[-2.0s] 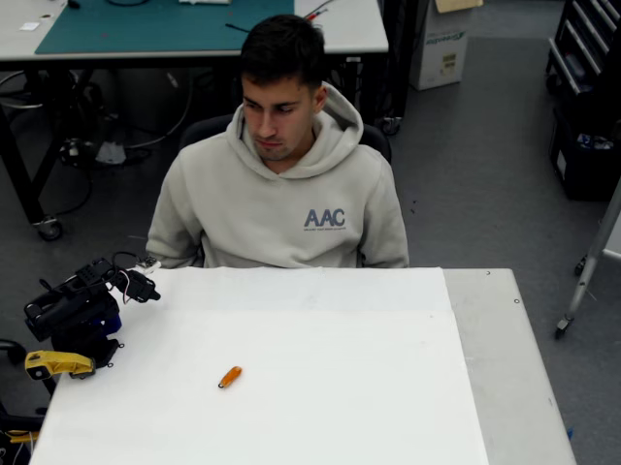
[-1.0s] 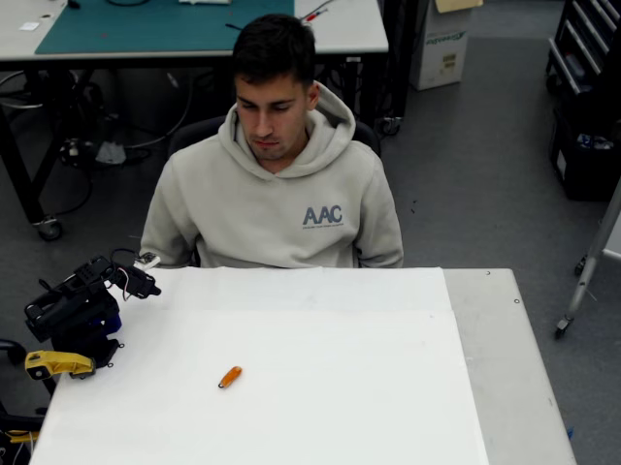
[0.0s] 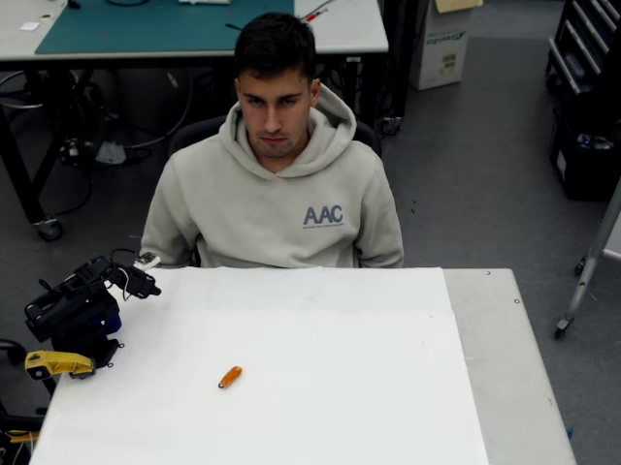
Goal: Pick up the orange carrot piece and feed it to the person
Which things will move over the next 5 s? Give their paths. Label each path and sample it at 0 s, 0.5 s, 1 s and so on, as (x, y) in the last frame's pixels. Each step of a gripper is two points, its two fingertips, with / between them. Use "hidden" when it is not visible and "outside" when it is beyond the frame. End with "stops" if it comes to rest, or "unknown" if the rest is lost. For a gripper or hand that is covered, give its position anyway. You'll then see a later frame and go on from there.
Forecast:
gripper: (161, 294)/(162, 294) (161, 294)/(162, 294) (163, 287)/(163, 287) (169, 271)/(169, 271) (195, 269)/(195, 269) (215, 296)/(215, 296) (224, 329)/(224, 329) (226, 354)/(226, 354) (222, 365)/(222, 365) (223, 364)/(223, 364) (224, 364)/(228, 371)

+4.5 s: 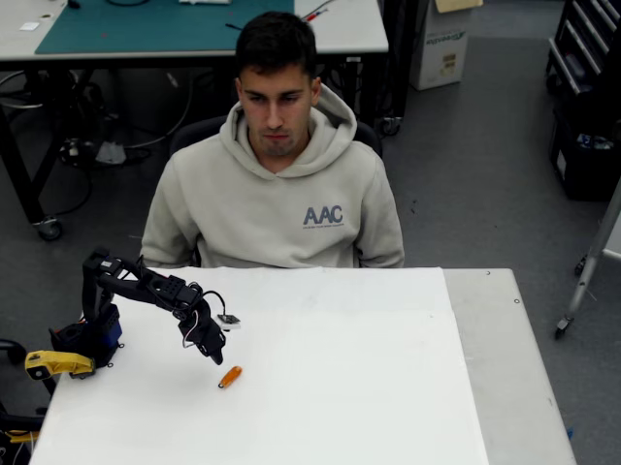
orange carrot piece: (230, 377) (230, 377) (230, 377) (230, 377) (230, 377) (230, 377) (230, 377) (223, 370) (223, 370) (243, 351) (277, 301)
gripper: (223, 364)/(223, 364) (224, 364)/(228, 371) (222, 368)/(228, 379) (221, 370)/(227, 381) (233, 367)/(238, 377) (231, 372)/(236, 382) (226, 373)/(232, 384) (218, 376)/(222, 382) (216, 376)/(219, 380) (241, 359)/(244, 362) (279, 304)/(282, 305)

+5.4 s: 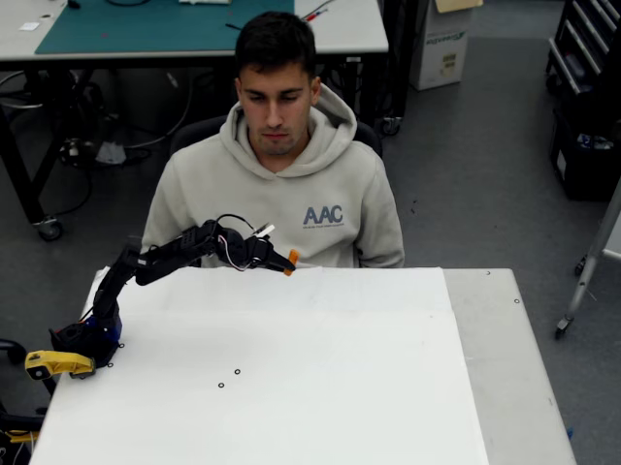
orange carrot piece: (291, 263) (290, 220) (285, 189) (277, 164) (269, 154) (271, 157) (271, 157) (270, 154) stops
gripper: (295, 269)/(298, 269) (297, 227)/(298, 226) (297, 192)/(298, 191) (287, 165)/(287, 164) (279, 156)/(278, 153) (277, 155)/(277, 152) (278, 155)/(277, 152) (275, 153)/(274, 149) (279, 155)/(276, 145) (300, 182)/(296, 172) (299, 184)/(299, 183)

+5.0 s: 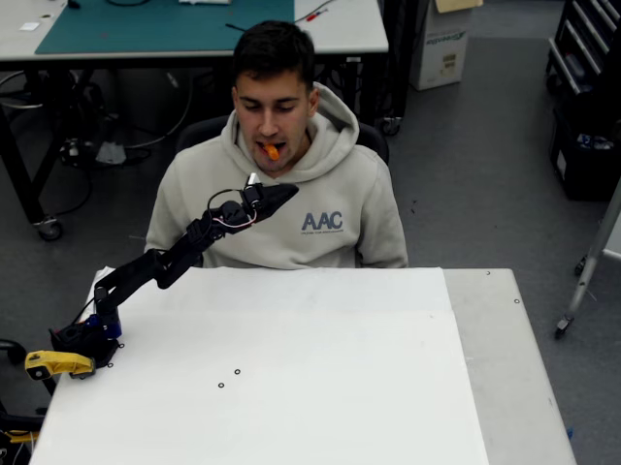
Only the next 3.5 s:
gripper: (299, 184)/(299, 183) (301, 191)/(301, 191) (292, 222)/(292, 222) (263, 240)/(263, 241) (210, 269)/(210, 269) (174, 285)/(175, 286) (170, 297)/(171, 298) (169, 294)/(169, 294)

